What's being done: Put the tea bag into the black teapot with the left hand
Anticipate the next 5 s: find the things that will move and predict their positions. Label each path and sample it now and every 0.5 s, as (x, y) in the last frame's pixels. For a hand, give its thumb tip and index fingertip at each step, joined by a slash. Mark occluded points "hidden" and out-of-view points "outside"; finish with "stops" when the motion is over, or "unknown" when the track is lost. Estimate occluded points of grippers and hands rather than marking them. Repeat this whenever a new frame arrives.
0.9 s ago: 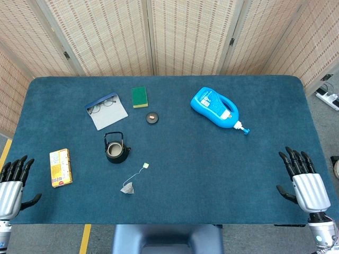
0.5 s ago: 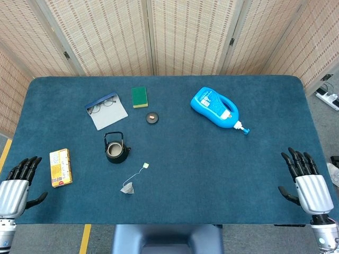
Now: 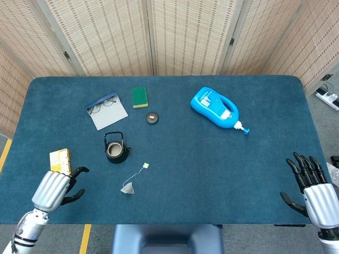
tea bag with string and tag: (129, 187) (129, 187) (129, 187) (129, 187) (129, 187) (129, 187) (129, 187) (129, 187) (129, 187) (130, 177) (135, 144)
left robot hand: (84, 190)/(88, 170) (117, 180)/(123, 167) (131, 172)/(136, 160) (141, 166)/(145, 157) (144, 167)/(146, 161) (145, 167)/(147, 162) (145, 167)/(147, 163) (146, 167)/(146, 165) (144, 165)/(144, 163) (134, 151)/(134, 148) (119, 132)/(119, 129)
right robot hand: (281, 193)/(287, 159) (287, 197)/(295, 164) (287, 196)/(296, 161) (289, 197)/(299, 162) (292, 200)/(303, 164) (293, 199)/(304, 163) (294, 199)/(305, 163) (295, 199)/(308, 163) (294, 199)/(306, 163) (291, 199)/(302, 163) (287, 198)/(297, 162)

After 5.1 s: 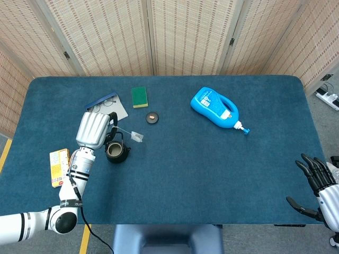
tea bag with string and tag: (136, 137) (113, 148) (114, 148) (113, 149) (113, 149) (113, 150) (113, 150) (113, 148) (114, 148) stops
left robot hand: (115, 129)/(115, 125) (111, 130)/(110, 126) (110, 136)/(110, 133) (94, 155)/(94, 152) (94, 166)/(96, 162) (94, 175)/(94, 147) (103, 178)/(111, 151) (112, 174)/(120, 148) (110, 172)/(118, 147) (111, 175)/(115, 151) (110, 172)/(109, 153)
right robot hand: (287, 197)/(296, 161) (284, 194)/(293, 158) (285, 193)/(293, 157) (282, 194)/(289, 158) (281, 195)/(287, 159) (281, 194)/(288, 158) (280, 194)/(286, 158) (283, 193)/(292, 157) stops

